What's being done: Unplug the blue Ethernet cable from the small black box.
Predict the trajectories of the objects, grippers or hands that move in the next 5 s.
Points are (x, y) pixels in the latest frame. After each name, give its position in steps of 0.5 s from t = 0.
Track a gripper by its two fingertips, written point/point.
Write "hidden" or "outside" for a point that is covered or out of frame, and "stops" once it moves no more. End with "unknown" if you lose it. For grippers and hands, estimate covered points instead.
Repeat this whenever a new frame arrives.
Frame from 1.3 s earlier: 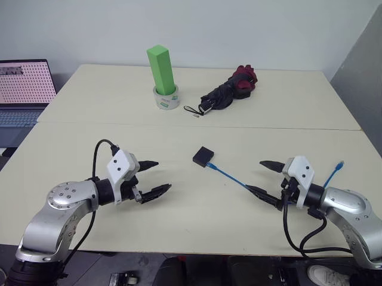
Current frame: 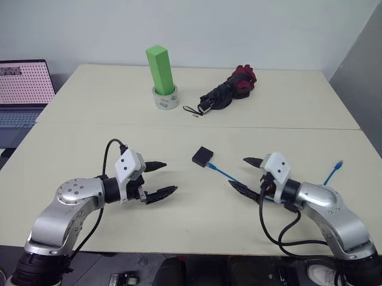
small black box: (203, 157) (202, 155) (203, 153) (199, 153) (190, 158) (187, 162) (190, 163) (197, 167) (199, 169) (199, 173) (199, 181)
blue Ethernet cable: (278, 194) (279, 193) (281, 192) (281, 188) (276, 181) (275, 178) (276, 179) (280, 182) (282, 186) (283, 190) (284, 195)
left gripper: (167, 164)/(177, 187) (170, 162)/(181, 183) (173, 160)/(185, 178) (180, 158)/(190, 173) (188, 157)/(192, 169) (191, 157)/(193, 167) (193, 159)/(195, 168) (199, 163)/(200, 172) (202, 166)/(202, 174) (203, 171)/(202, 178) (203, 178)/(202, 187)
right gripper: (243, 159)/(228, 181) (230, 157)/(220, 172) (221, 157)/(217, 165) (213, 157)/(212, 161) (207, 160)/(207, 166) (204, 161)/(205, 168) (208, 164)/(208, 175) (210, 168)/(208, 182) (211, 171)/(208, 184) (211, 176)/(209, 185) (212, 184)/(210, 190)

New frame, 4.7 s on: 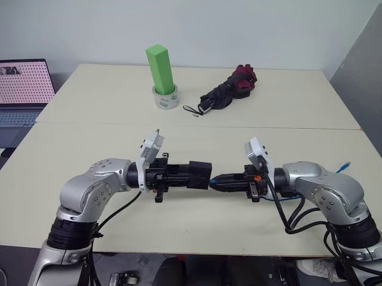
small black box: (199, 175) (199, 182) (197, 182) (197, 181) (197, 181) (196, 180) (188, 169) (180, 157) (164, 140) (156, 141) (156, 141)
blue Ethernet cable: (283, 192) (284, 196) (283, 195) (283, 194) (283, 194) (283, 194) (286, 187) (289, 181) stops
left gripper: (203, 173)/(202, 180) (203, 180)/(202, 189) (202, 179)/(202, 189) (201, 178)/(202, 188) (201, 179)/(202, 189) (200, 178)/(200, 187) (191, 166)/(193, 174) (182, 154)/(186, 161) (163, 137)/(170, 142) (147, 145)/(159, 152) (139, 155)/(157, 165)
right gripper: (211, 179)/(209, 185) (212, 185)/(210, 191) (212, 184)/(210, 191) (214, 182)/(212, 194) (210, 182)/(209, 192) (213, 180)/(211, 187) (225, 161)/(219, 171) (236, 142)/(227, 155) (226, 145)/(218, 164) (223, 154)/(214, 173) (230, 155)/(220, 172)

